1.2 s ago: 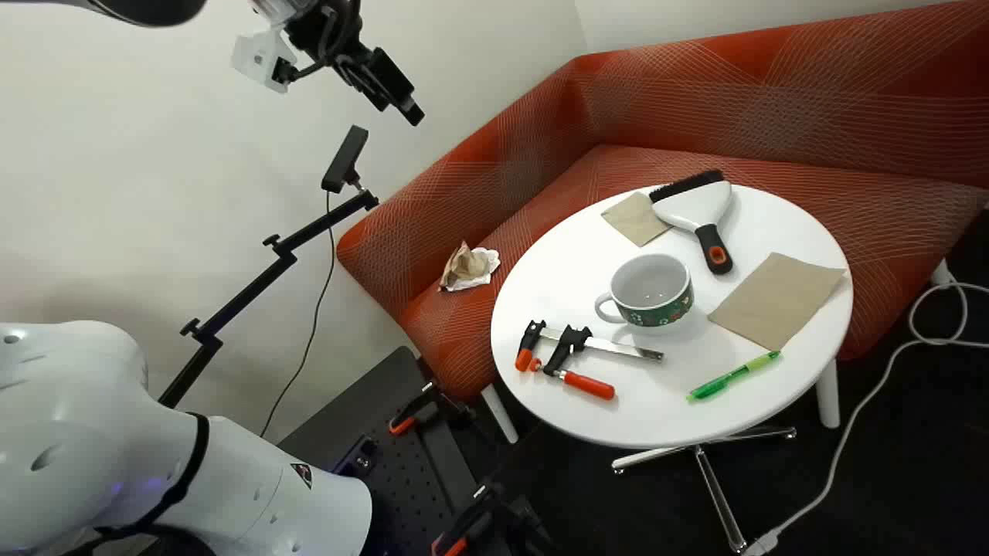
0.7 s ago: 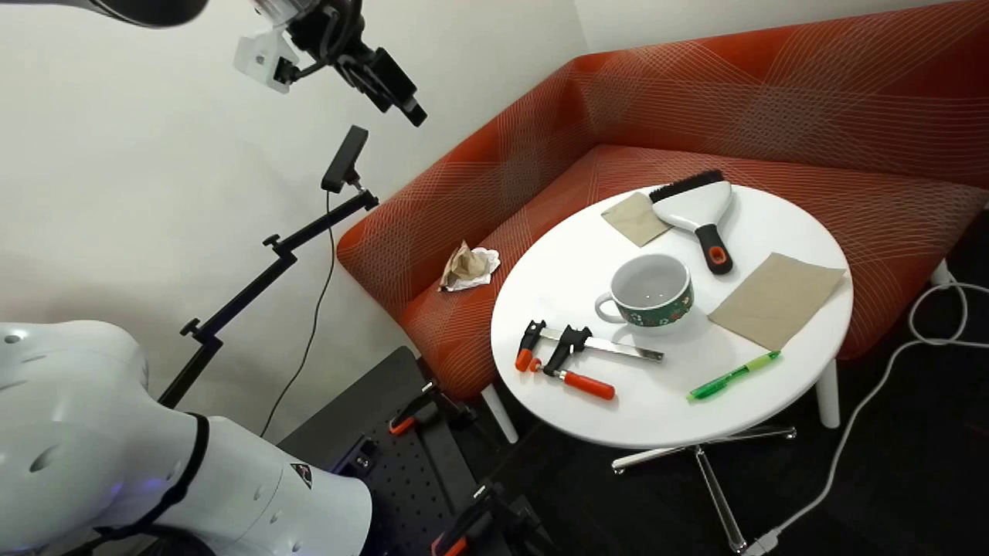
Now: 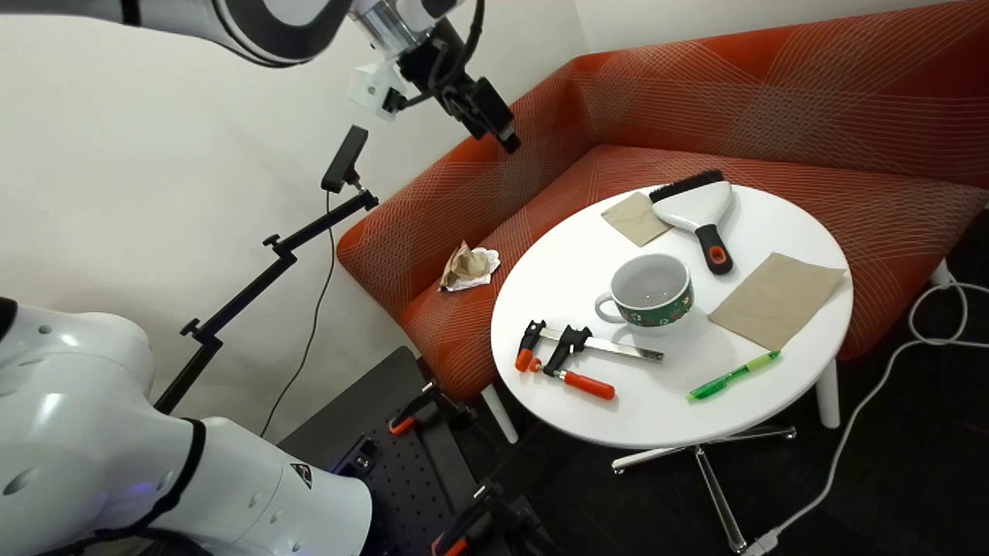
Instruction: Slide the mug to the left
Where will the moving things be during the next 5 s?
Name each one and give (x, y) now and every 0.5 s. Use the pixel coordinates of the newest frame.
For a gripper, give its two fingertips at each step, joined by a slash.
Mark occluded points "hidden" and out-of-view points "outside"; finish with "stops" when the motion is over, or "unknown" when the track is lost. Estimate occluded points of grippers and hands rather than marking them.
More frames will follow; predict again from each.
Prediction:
green and white mug: (649, 290) (649, 290) (649, 290) (649, 290) (649, 290) (649, 290) (649, 290) (640, 285) (630, 278) (598, 263) (584, 241)
gripper: (514, 146)/(483, 134) (571, 206)/(544, 189) (593, 241)/(566, 220) (594, 241)/(568, 219) (617, 259)/(593, 234) (638, 272)/(614, 246) (648, 280)/(630, 262) (643, 273)/(639, 270) (628, 268)/(625, 266) (584, 255)/(581, 253) (566, 234)/(562, 233)

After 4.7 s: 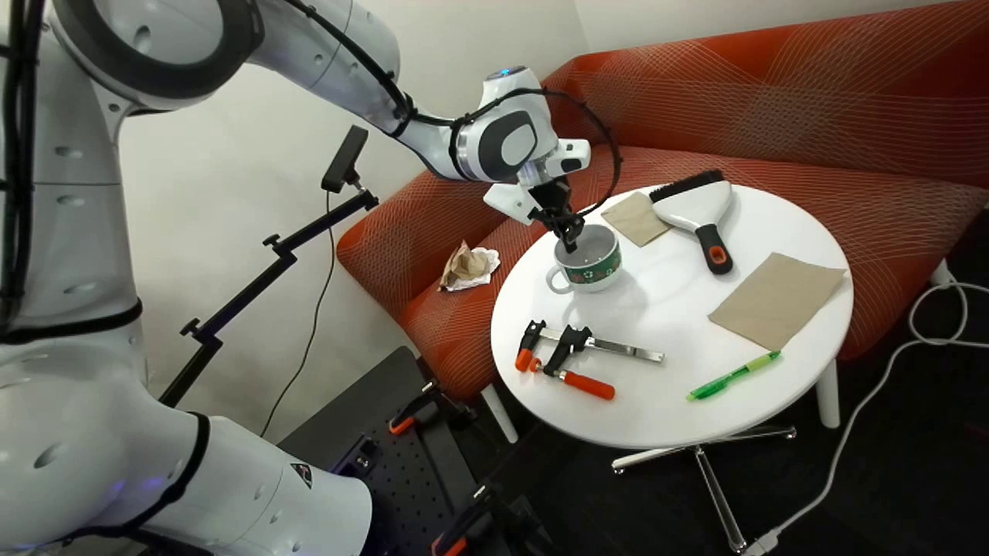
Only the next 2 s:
green and white mug: (586, 258) (583, 232) (586, 221) stops
gripper: (574, 250)/(571, 248) (566, 228)/(563, 227) (571, 219)/(568, 219) (574, 215)/(564, 214) (576, 184)/(550, 186)

